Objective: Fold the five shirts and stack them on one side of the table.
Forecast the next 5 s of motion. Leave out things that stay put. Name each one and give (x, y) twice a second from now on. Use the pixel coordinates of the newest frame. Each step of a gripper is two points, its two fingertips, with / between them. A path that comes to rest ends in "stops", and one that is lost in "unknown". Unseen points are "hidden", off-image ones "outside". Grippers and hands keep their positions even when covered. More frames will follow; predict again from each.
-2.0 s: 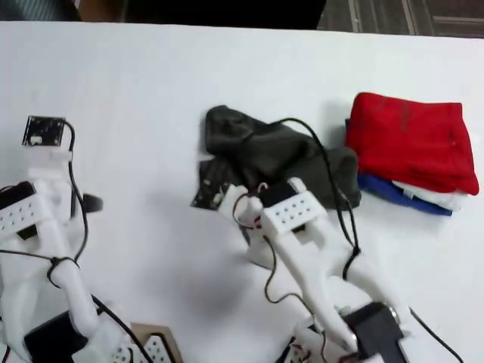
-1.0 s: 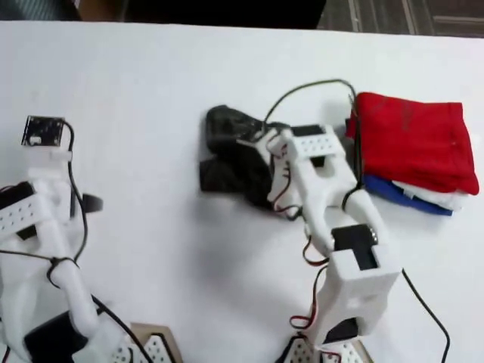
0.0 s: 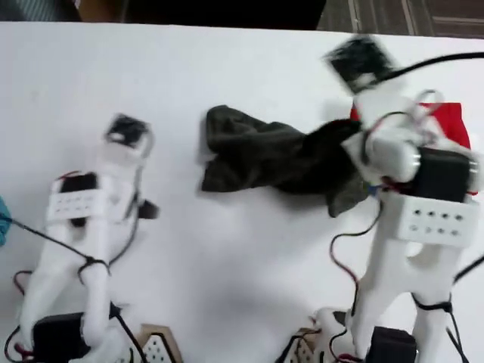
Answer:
dark olive printed T-shirt: (287, 160) (298, 162) (300, 161) (302, 160) (277, 162) (225, 175) (217, 201) (209, 194) (209, 193) stops
left gripper: (125, 204)/(158, 213) (209, 187)/(235, 208) (220, 168)/(239, 186) (216, 150)/(227, 160) (175, 142)/(182, 146) (99, 151)/(106, 155) (103, 171)/(110, 175) (121, 157)/(129, 160) (122, 157)/(134, 160) (122, 157)/(140, 159) (123, 155)/(144, 157)
right gripper: (349, 139)/(355, 135) (384, 137)/(389, 133) (382, 137)/(387, 132) (378, 135)/(383, 131) (358, 142)/(363, 138) (325, 159)/(331, 154) (325, 159)/(331, 154) (299, 135)/(306, 130) (299, 132)/(305, 128) (298, 130)/(304, 126) (297, 129)/(303, 124)

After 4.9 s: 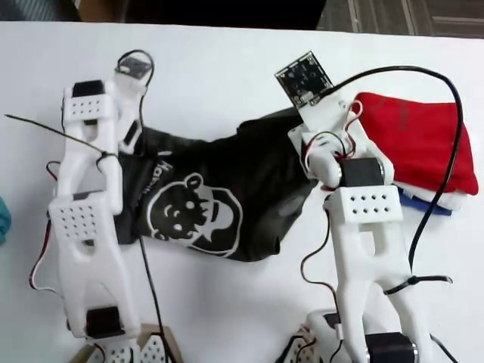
dark olive printed T-shirt: (208, 191) (207, 188) (206, 185) (206, 186) (205, 182) (195, 166) (200, 146) (212, 161) (220, 195) (227, 230) (227, 262)
left gripper: (123, 157)/(145, 159) (123, 149)/(138, 152) (123, 142)/(132, 144) (121, 150)/(141, 153) (121, 136)/(129, 138) (93, 109)/(100, 111) (63, 95)/(70, 98) (43, 115)/(50, 117) (23, 144)/(30, 146) (3, 174)/(11, 175) (3, 178)/(11, 179)
right gripper: (297, 129)/(303, 124) (297, 129)/(303, 124) (297, 129)/(303, 124) (297, 129)/(303, 124) (297, 129)/(303, 124) (301, 111)/(307, 107) (319, 85)/(326, 81) (355, 102)/(364, 98) (398, 145)/(411, 142) (440, 189)/(457, 186) (470, 293)/(482, 289)

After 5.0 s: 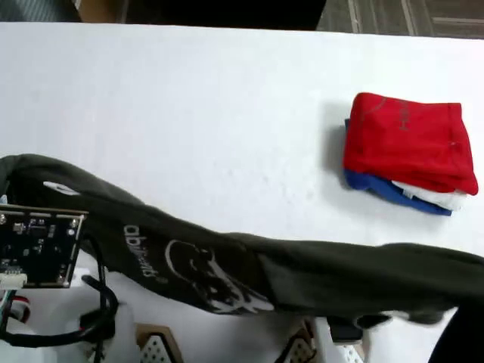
dark olive printed T-shirt: (227, 262) (248, 206) (231, 163) (229, 170) (232, 186) (232, 191) (233, 194) (233, 196) stops
left gripper: (3, 178)/(11, 179) (51, 157)/(59, 160) (76, 95)/(84, 98) (91, 112)/(98, 115) (102, 148)/(110, 151) (107, 181)/(115, 183) (110, 215)/(117, 217) (108, 219)/(116, 222) (113, 237)/(121, 239) (109, 237)/(123, 240) (99, 225)/(119, 229)
right gripper: (470, 293)/(482, 289) (412, 92)/(427, 86) (338, 51)/(346, 46) (320, 90)/(326, 86) (326, 130)/(332, 126) (326, 164)/(332, 159) (318, 203)/(324, 198) (319, 215)/(325, 210) (317, 233)/(323, 228) (322, 240)/(333, 230) (330, 237)/(346, 223)

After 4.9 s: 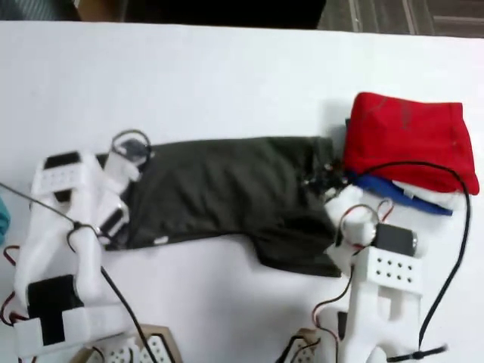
dark olive printed T-shirt: (231, 199) (231, 199) (231, 199) (228, 197) (223, 191) stops
left gripper: (105, 237)/(125, 240) (86, 188)/(110, 190) (115, 175)/(136, 179) (105, 170)/(113, 172) (99, 154)/(107, 156) (98, 162)/(108, 165) (100, 208)/(121, 212) (94, 217)/(114, 221) (105, 214)/(124, 218) (115, 210)/(135, 213) (115, 210)/(135, 213)
right gripper: (327, 245)/(342, 231) (332, 208)/(351, 191) (306, 175)/(323, 162) (316, 162)/(322, 156) (317, 154)/(322, 149) (312, 156)/(321, 149) (298, 186)/(316, 170) (293, 231)/(309, 214) (280, 253)/(294, 232) (277, 268)/(289, 247) (274, 269)/(286, 248)

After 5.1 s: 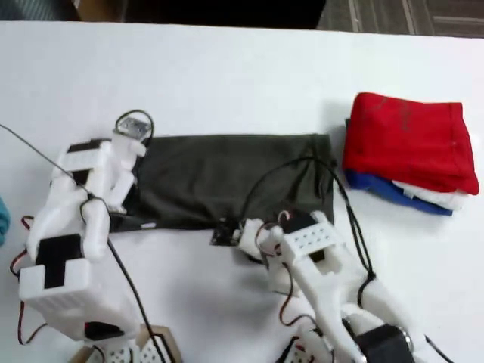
right gripper: (274, 269)/(286, 249) (275, 259)/(280, 252) (271, 244)/(276, 238) (286, 198)/(292, 187) (286, 206)/(295, 188) (283, 241)/(294, 221) (283, 248)/(293, 228) (277, 249)/(287, 229) (269, 248)/(280, 229) (263, 247)/(272, 230) (264, 245)/(271, 234)

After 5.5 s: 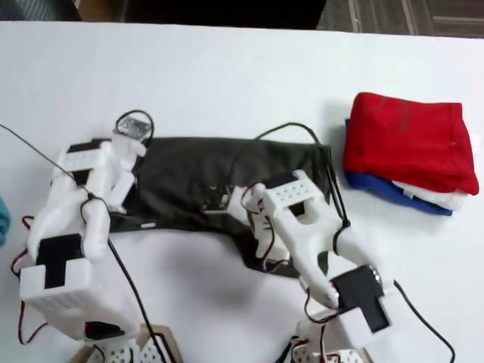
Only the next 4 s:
right gripper: (266, 244)/(271, 237) (266, 235)/(274, 222) (266, 236)/(278, 216) (272, 235)/(281, 219) (273, 240)/(280, 229) (269, 255)/(279, 238) (266, 261)/(277, 241) (266, 266)/(277, 246) (263, 263)/(273, 246)

